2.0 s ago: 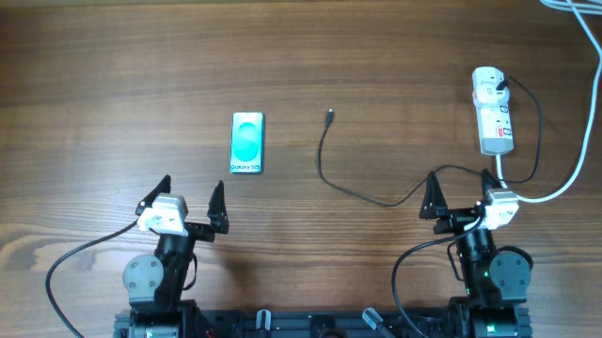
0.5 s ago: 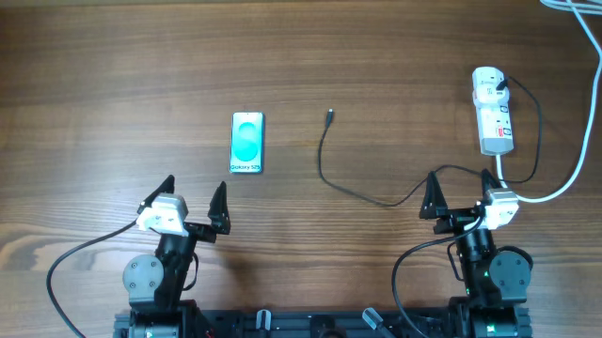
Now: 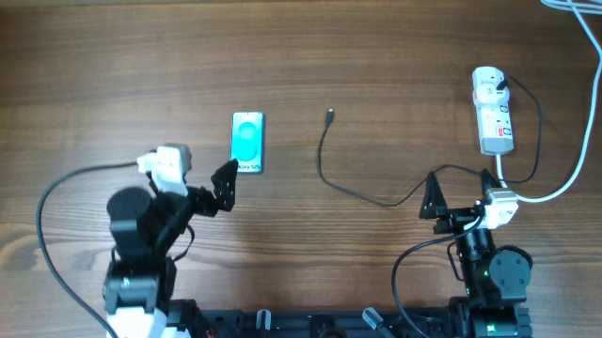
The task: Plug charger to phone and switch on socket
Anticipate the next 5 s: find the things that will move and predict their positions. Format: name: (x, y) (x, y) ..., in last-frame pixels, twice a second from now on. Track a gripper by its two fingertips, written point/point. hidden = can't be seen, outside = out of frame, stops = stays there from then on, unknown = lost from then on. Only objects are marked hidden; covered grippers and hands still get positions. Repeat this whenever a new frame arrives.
blue Galaxy S25 phone: (247, 143) (247, 143) (247, 143) (247, 143) (247, 143) (247, 143) (247, 142) (247, 143) (248, 130) (248, 122) (257, 127)
robot's left gripper: (192, 155)/(235, 162) (223, 135)/(266, 136) (230, 133)/(270, 132) (232, 140)/(269, 137) (232, 142)/(268, 140) (233, 142)/(265, 140) (236, 141)/(263, 140) (237, 141)/(263, 140) (235, 129)/(262, 127) (236, 122)/(263, 115) (247, 135)/(268, 116)

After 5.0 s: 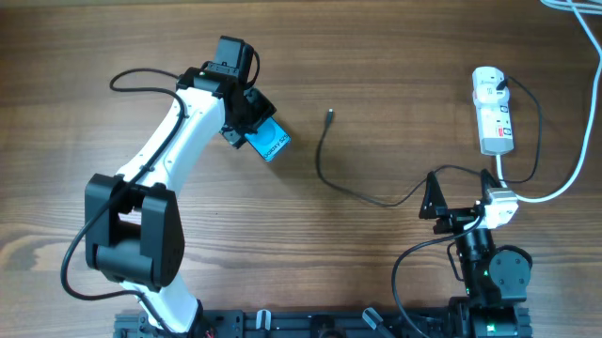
blue Galaxy S25 phone: (257, 127) (266, 133) (281, 128) (288, 125) (289, 124) (289, 124) (289, 124) (286, 124) (282, 125) (274, 131) (273, 132)
robot's left gripper: (247, 135)/(268, 116) (260, 145)/(277, 121) (281, 142)/(291, 113) (290, 139)/(297, 108) (291, 139)/(298, 108) (291, 138)/(298, 107) (291, 138)/(298, 107) (291, 138)/(298, 107) (285, 140)/(293, 109) (275, 147)/(287, 119) (269, 146)/(281, 120)
robot's right gripper: (432, 173)/(481, 171) (431, 173)/(481, 171) (431, 173)/(481, 171) (431, 173)/(481, 171) (417, 178)/(463, 171) (409, 143)/(453, 144) (398, 145)/(437, 148) (398, 145)/(437, 148) (393, 131)/(429, 135) (315, 130)/(338, 132) (286, 137)/(301, 139)

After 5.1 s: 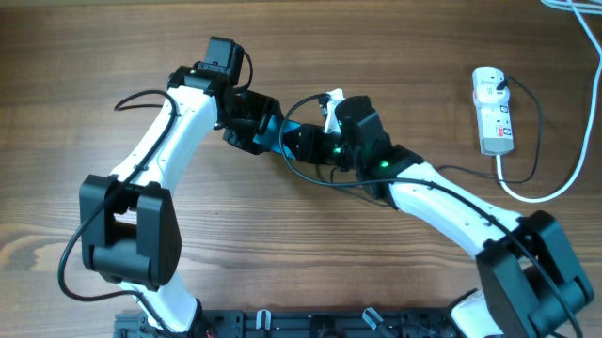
blue Galaxy S25 phone: (273, 132) (275, 133) (277, 133) (300, 127) (311, 96) (307, 103) (305, 104) (299, 107) (284, 111) (261, 87) (251, 78)
robot's left gripper: (270, 146)/(281, 120) (272, 147)/(284, 120) (273, 145)/(284, 119) (277, 135)/(281, 126) (285, 121)/(299, 86) (289, 110)/(297, 87) (291, 104)/(293, 94) (288, 99)/(288, 98) (281, 110)/(282, 109) (267, 76)/(267, 75) (248, 70)/(248, 69)
robot's right gripper: (285, 138)/(298, 139) (281, 136)/(290, 137) (285, 138)/(286, 138) (301, 126)/(302, 126) (314, 95)/(314, 96) (307, 105)/(307, 106) (306, 102)/(306, 104) (305, 93)/(305, 114) (343, 108)/(365, 126) (363, 98)/(374, 103) (329, 117)/(338, 120)

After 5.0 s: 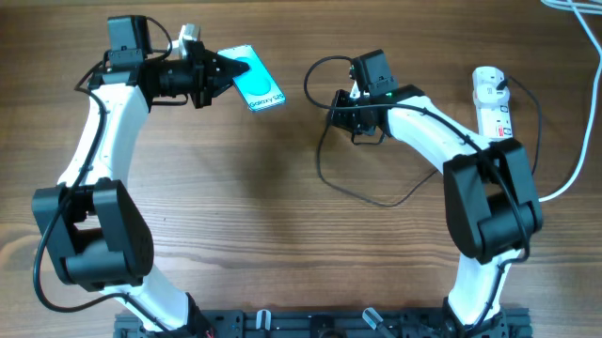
blue Galaxy S25 phone: (251, 78) (251, 78) (251, 78) (251, 78) (251, 78) (252, 78) (254, 78) (253, 74) (252, 70) (256, 69) (260, 69)
black charger cable: (430, 175) (430, 175) (431, 176) (433, 180) (436, 184) (435, 180) (410, 178) (399, 173) stops
robot's left gripper: (248, 70)/(248, 69) (248, 70)/(248, 69) (248, 70)/(248, 69) (248, 70)/(248, 69) (248, 70)/(248, 69) (248, 70)/(248, 69) (252, 69)/(252, 68) (251, 63)/(251, 63) (251, 59)/(251, 59) (255, 57)/(255, 56) (261, 58)/(261, 58)
robot's right gripper: (329, 116)/(337, 119) (328, 114)/(336, 117) (328, 115)/(329, 115) (348, 134)/(349, 134) (348, 142)/(348, 143) (342, 127)/(342, 127) (280, 148)/(281, 148) (269, 134)/(269, 133) (283, 131)/(283, 131) (272, 132)/(272, 132) (280, 123)/(280, 123)

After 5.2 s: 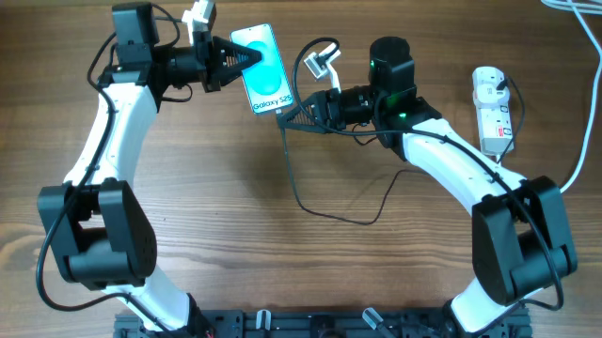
blue Galaxy S25 phone: (262, 69) (262, 69) (262, 69) (261, 69) (260, 69) (260, 65) (273, 72) (278, 82) (297, 114) (303, 126) (298, 131)
black charger cable: (402, 171) (401, 171) (401, 171) (401, 171) (401, 170) (400, 168) (404, 173) (409, 177) (414, 186) stops
robot's left gripper: (261, 58)/(261, 58) (261, 58)/(261, 58) (261, 58)/(261, 58) (261, 58)/(261, 58) (259, 59)/(259, 58) (261, 56)/(261, 56) (278, 63)/(278, 63) (277, 66)/(277, 65) (301, 110)/(302, 109) (303, 114)/(304, 113) (296, 122)/(296, 122)
robot's right gripper: (279, 122)/(279, 122) (276, 125)/(277, 125) (276, 124)/(276, 124) (276, 123)/(276, 123) (274, 121)/(274, 121) (273, 117)/(274, 117) (276, 113)/(277, 115) (315, 85)/(313, 87) (319, 86)/(321, 92) (374, 96)/(393, 104) (381, 104)/(403, 112)

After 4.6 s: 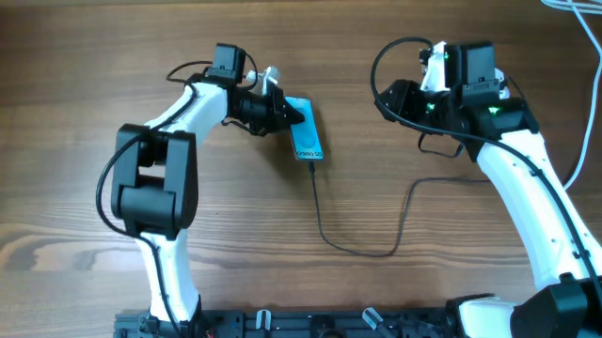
blue Galaxy S25 phone: (304, 128) (296, 131) (293, 135) (298, 136) stops
robot's left gripper: (303, 119)/(304, 119) (294, 123)/(295, 122) (289, 128)/(292, 127) (282, 132)/(293, 125) (228, 69)/(246, 61) (213, 74)/(252, 59) stops
robot's right gripper: (377, 100)/(398, 108) (381, 104)/(403, 113) (381, 107)/(403, 115) (382, 108)/(405, 116) (417, 103)/(420, 103) (559, 72)/(560, 72) (599, 91)/(599, 91) (549, 100)/(549, 100) (528, 101)/(528, 101) (516, 102)/(516, 102) (507, 107)/(508, 107)

